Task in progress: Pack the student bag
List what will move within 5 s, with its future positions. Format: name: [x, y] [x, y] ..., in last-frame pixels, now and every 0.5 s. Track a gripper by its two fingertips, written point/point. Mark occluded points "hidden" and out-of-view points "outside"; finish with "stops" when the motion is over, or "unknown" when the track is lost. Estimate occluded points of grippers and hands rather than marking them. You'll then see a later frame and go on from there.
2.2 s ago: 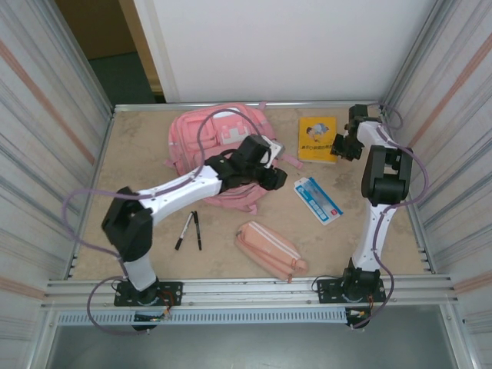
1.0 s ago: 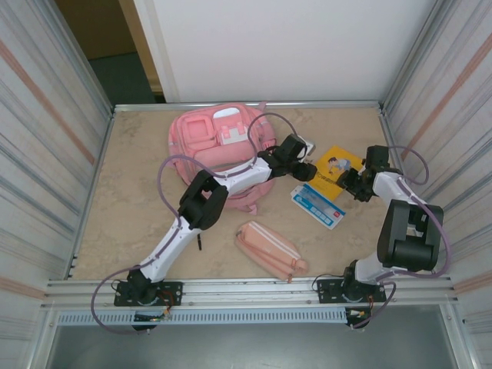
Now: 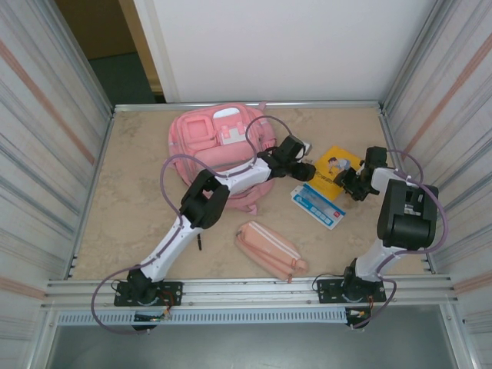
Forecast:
yellow book: [334, 173] [334, 173] [334, 173] [320, 169] [315, 168] [312, 168] [309, 168] [290, 154] [266, 136] [260, 146] [253, 157]
robot's left gripper: [300, 165]/[313, 171] [298, 170]/[310, 173] [296, 179]/[307, 181] [293, 176]/[304, 177] [291, 176]/[302, 175] [292, 178]/[301, 175] [297, 177]/[299, 177] [301, 161]/[303, 161] [261, 155]/[263, 154] [243, 169]/[245, 168] [253, 178]/[254, 176]
robot's right gripper: [337, 182]/[346, 190] [337, 182]/[347, 191] [339, 181]/[348, 188] [332, 176]/[337, 178] [324, 173]/[328, 174] [322, 174]/[324, 177] [322, 173]/[325, 177] [328, 172]/[334, 180] [301, 158]/[314, 168] [266, 180]/[277, 198] [265, 170]/[267, 185]

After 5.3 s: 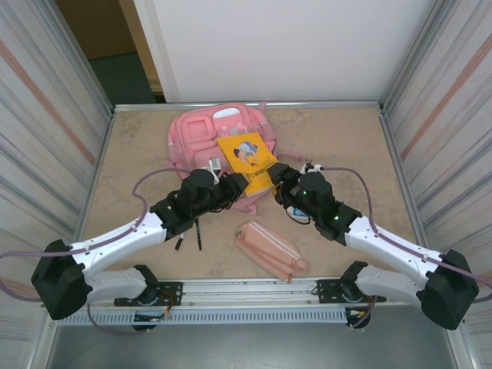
pink backpack: [223, 157] [223, 157] [223, 157] [223, 157] [223, 157] [223, 157] [225, 156] [236, 153] [246, 151] stops
yellow book: [249, 163] [254, 160] [260, 157] [272, 158] [298, 161] [309, 170] [307, 174] [306, 178] [301, 178] [280, 165] [263, 155]
robot's left gripper: [249, 181]/[250, 179] [251, 178]/[252, 176] [255, 177]/[256, 175] [240, 186]/[248, 177] [221, 184]/[237, 189] [216, 178]/[226, 192] [225, 166]/[231, 178] [240, 161]/[240, 161] [251, 130]/[251, 130] [255, 130]/[256, 130] [257, 130]/[258, 130]
robot's right gripper: [267, 167]/[269, 178] [270, 169]/[270, 172] [274, 167]/[275, 169] [287, 165]/[289, 167] [314, 167]/[315, 169] [324, 175]/[325, 177] [322, 177]/[324, 179] [321, 179]/[323, 181] [321, 183]/[323, 185] [293, 172]/[294, 174] [273, 153]/[275, 155]

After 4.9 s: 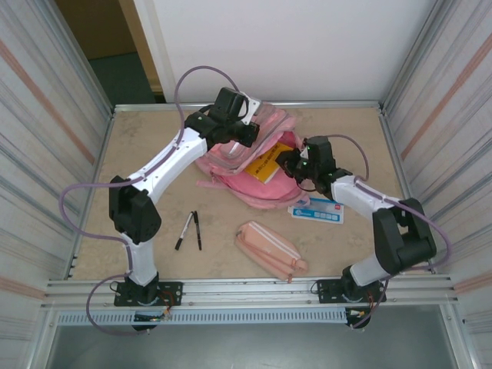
pink backpack: [251, 155] [245, 139] [242, 132] [239, 130] [235, 128] [236, 129] [238, 132] [240, 137] [244, 149] [243, 152] [242, 152]
yellow book: [263, 155] hidden hidden hidden hidden hidden hidden hidden [254, 160] [250, 164] [249, 165]
robot's left gripper: [257, 130]/[257, 130] [257, 127]/[257, 127] [255, 128]/[255, 128] [254, 129]/[255, 129] [255, 129]/[255, 130] [255, 130]/[256, 130] [255, 130]/[255, 130] [251, 129]/[252, 129] [251, 141]/[251, 141] [253, 147]/[254, 147] [246, 137]/[246, 137]
robot's right gripper: [276, 157]/[277, 159] [263, 142]/[264, 144] [259, 149]/[260, 151] [252, 144]/[253, 147] [249, 142]/[250, 145] [248, 140]/[249, 145] [250, 138]/[253, 147] [260, 142]/[266, 154] [284, 145]/[293, 157] [297, 155]/[307, 165] [272, 171]/[282, 181]

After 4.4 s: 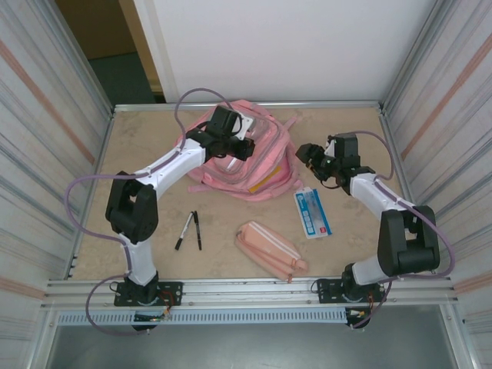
pink backpack: [243, 152] [242, 152] [240, 152] [235, 153] [231, 153] [230, 154] stops
yellow book: [251, 164] [249, 165] [248, 165] [246, 164] [243, 163] [242, 163] [243, 164] [241, 165] [238, 167] [235, 168] [243, 164]
robot's left gripper: [253, 147]/[253, 147] [249, 140]/[249, 140] [243, 134]/[244, 134] [244, 134]/[245, 134] [243, 133]/[243, 133] [243, 134]/[243, 134] [244, 135]/[244, 135] [243, 135]/[243, 135] [243, 135]/[244, 136] [244, 137]/[244, 137] [239, 134]/[240, 134]
robot's right gripper: [297, 151]/[306, 162] [273, 170]/[284, 179] [264, 170]/[274, 179] [263, 169]/[273, 179] [265, 171]/[265, 172] [264, 167]/[265, 170] [269, 160]/[279, 168] [263, 168]/[272, 172] [263, 166]/[267, 171] [255, 173]/[256, 173] [268, 162]/[269, 163]

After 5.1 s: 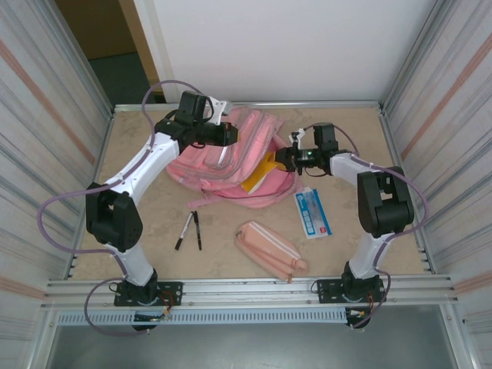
pink backpack: [231, 158] [232, 159] [231, 158] [234, 158] [263, 156] [263, 158] [263, 158] [262, 155] [262, 153] [251, 157] [239, 161]
robot's left gripper: [239, 134]/[240, 134] [243, 136]/[243, 136] [242, 136]/[242, 136] [242, 140]/[242, 140] [253, 146]/[261, 148] [190, 168]/[205, 165] [186, 181]/[200, 175] [206, 156]/[219, 151] [213, 157]/[213, 157] [213, 176]/[213, 176] [220, 200]/[220, 200]
robot's right gripper: [269, 160]/[269, 161] [256, 148]/[257, 149] [248, 153]/[249, 155] [264, 149]/[269, 158] [301, 154]/[308, 165] [286, 176]/[300, 180] [263, 197]/[279, 197] [273, 191]/[281, 192] [281, 186]/[285, 187] [292, 171]/[294, 172] [280, 157]/[289, 161]

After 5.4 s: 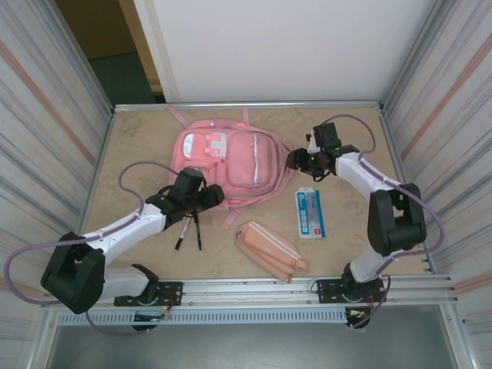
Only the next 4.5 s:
pink backpack: [230, 164] [230, 163] [231, 163] [231, 163] [231, 163] [235, 161] [241, 157] [254, 150] [250, 149] [249, 149]
blue and white stationery pack: [310, 213] [310, 213] [310, 213] [310, 213] [310, 213] [310, 213] [310, 213] [310, 215] [311, 224] [311, 224]
robot's left gripper: [207, 197]/[221, 192] [206, 204]/[223, 196] [198, 213]/[214, 201] [211, 201]/[211, 201] [213, 197]/[213, 197] [211, 196]/[211, 196] [205, 187]/[205, 187] [194, 161]/[207, 151] [217, 186]/[228, 178] [217, 172]/[217, 172]
robot's right gripper: [288, 162]/[300, 166] [258, 192]/[271, 192] [231, 217]/[242, 212] [228, 217]/[240, 211] [229, 214]/[237, 209] [235, 205]/[236, 205] [260, 200]/[261, 200] [250, 195]/[251, 195] [237, 198]/[237, 198] [262, 197]/[263, 197]

